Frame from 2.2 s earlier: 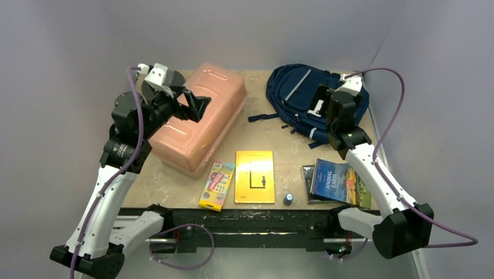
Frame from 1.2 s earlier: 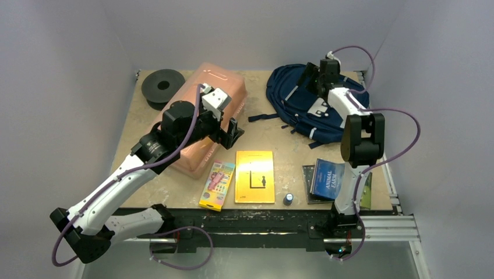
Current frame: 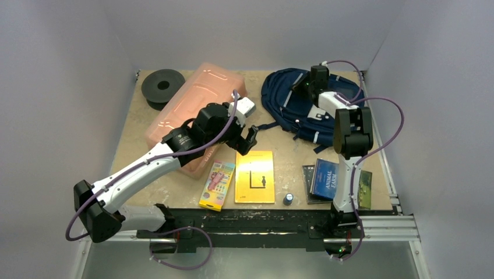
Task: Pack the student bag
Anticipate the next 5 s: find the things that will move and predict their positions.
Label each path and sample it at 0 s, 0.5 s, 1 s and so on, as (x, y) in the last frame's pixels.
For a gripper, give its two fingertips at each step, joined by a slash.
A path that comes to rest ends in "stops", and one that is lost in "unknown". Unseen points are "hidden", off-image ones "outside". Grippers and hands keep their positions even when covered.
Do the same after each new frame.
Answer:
navy blue backpack: (313, 107) (314, 114) (315, 115) (315, 117) (315, 118) (316, 121) (319, 123) (319, 124) (313, 120) (306, 116) (307, 114)
robot's left gripper: (239, 127)/(256, 141) (268, 121)/(281, 124) (294, 122)/(308, 127) (299, 124)/(307, 127) (298, 127)/(303, 128) (295, 130)/(295, 130) (296, 138)/(296, 138) (297, 143)/(297, 143) (296, 142)/(296, 142) (285, 123)/(285, 123) (273, 111)/(273, 111)
robot's right gripper: (291, 87)/(291, 87) (299, 91)/(299, 91) (300, 98)/(300, 98) (305, 98)/(305, 98) (306, 99)/(306, 99) (308, 102)/(309, 102) (302, 123)/(310, 135) (305, 128)/(307, 139) (305, 132)/(306, 141) (306, 123)/(306, 123) (324, 127)/(326, 128)

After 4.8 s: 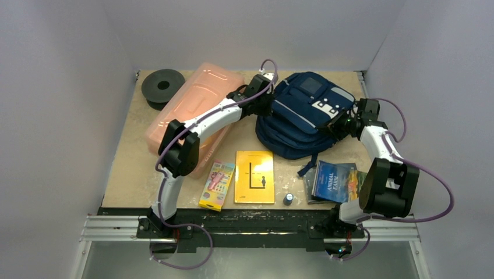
robot's left gripper: (270, 112)/(270, 112) (276, 114)/(276, 114) (277, 115)/(277, 115) (277, 117)/(277, 117) (276, 111)/(276, 111) (277, 102)/(277, 102) (269, 91)/(277, 93) (242, 85)/(258, 85) (214, 143)/(231, 150) (172, 160)/(192, 160) (159, 179)/(178, 173)
robot's right gripper: (319, 129)/(319, 129) (320, 115)/(336, 120) (288, 131)/(299, 118) (289, 121)/(294, 114) (298, 120)/(298, 120) (299, 117)/(299, 117) (300, 107)/(300, 107) (298, 111)/(302, 109) (272, 122)/(288, 118) (218, 187)/(228, 175) (211, 180)/(230, 172)

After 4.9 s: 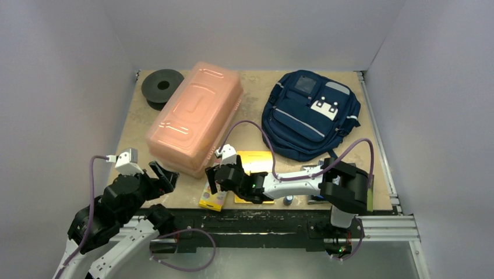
yellow colored pencil box: (217, 186) (219, 187) (222, 188) (223, 188) (224, 189) (224, 189) (224, 189) (224, 188) (225, 186) (226, 185) (229, 184)
robot's left gripper: (159, 179)/(178, 173) (160, 181)/(178, 174) (170, 185)/(187, 176) (176, 187)/(193, 178) (183, 188)/(200, 181) (198, 200)/(212, 194) (206, 202)/(219, 197) (208, 201)/(220, 196) (212, 197)/(222, 193) (218, 192)/(227, 189) (210, 190)/(221, 186)
robot's right gripper: (210, 180)/(229, 172) (214, 179)/(233, 172) (227, 183)/(244, 175) (236, 180)/(251, 174) (240, 177)/(257, 171) (225, 201)/(238, 191) (224, 201)/(237, 192) (223, 198)/(230, 194) (222, 196)/(228, 194) (226, 195)/(234, 194) (228, 193)/(237, 192)

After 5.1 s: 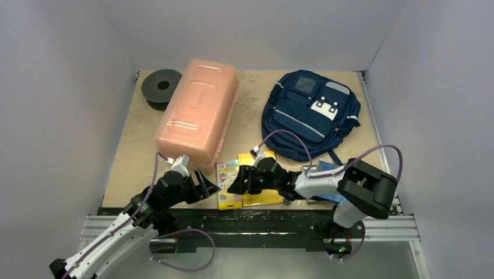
robot's left gripper: (207, 193)/(219, 189) (208, 198)/(220, 194) (212, 198)/(221, 194) (213, 199)/(222, 195) (215, 209)/(223, 205) (218, 209)/(224, 205) (220, 206)/(225, 203) (221, 206)/(228, 202) (225, 198)/(225, 198) (220, 201)/(220, 201) (221, 202)/(221, 202)
robot's right gripper: (230, 190)/(240, 190) (231, 189)/(243, 188) (238, 199)/(250, 197) (237, 202)/(246, 202) (237, 202)/(244, 202) (237, 201)/(243, 201) (236, 202)/(242, 202) (236, 202)/(241, 202) (234, 202)/(242, 201) (230, 189)/(246, 184) (233, 185)/(249, 186)

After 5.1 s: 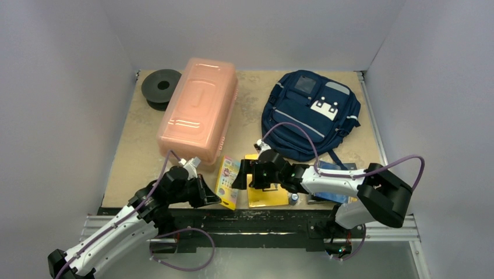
robot's left gripper: (221, 201)/(221, 201) (222, 196)/(222, 196) (223, 195)/(223, 195) (225, 193)/(225, 193) (225, 192)/(225, 192) (225, 193)/(225, 193) (226, 193)/(226, 193) (226, 194)/(226, 194) (227, 194)/(227, 194) (225, 199)/(230, 186) (186, 171)/(195, 167)
robot's right gripper: (233, 186)/(249, 185) (227, 209)/(242, 190) (230, 206)/(248, 192) (239, 193)/(261, 185) (239, 201)/(259, 191) (225, 188)/(240, 175) (228, 206)/(239, 183) (231, 200)/(241, 180) (232, 192)/(237, 183) (233, 188)/(235, 186) (239, 174)/(241, 172)

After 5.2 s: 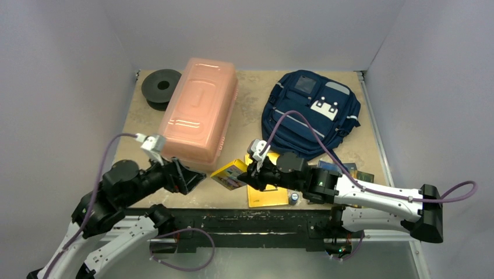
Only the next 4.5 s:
yellow colored pencil box: (231, 174) (233, 194) (231, 200) (230, 197) (228, 182) (221, 162) (212, 155) (212, 161) (224, 156) (251, 142)
robot's left gripper: (191, 168)/(206, 173) (225, 195)/(227, 207) (228, 198)/(229, 202) (230, 193)/(231, 196) (227, 183)/(229, 184) (220, 158)/(223, 160) (208, 153)/(210, 154) (209, 161)/(211, 162) (218, 156)/(221, 156) (247, 142)/(250, 141)
robot's right gripper: (238, 177)/(240, 174) (242, 195)/(242, 192) (239, 196)/(239, 194) (240, 191)/(239, 188) (240, 182)/(242, 166) (290, 128)/(315, 126) (296, 133)/(310, 121) (299, 129)/(306, 122) (302, 123)/(302, 123) (301, 114)/(301, 114)

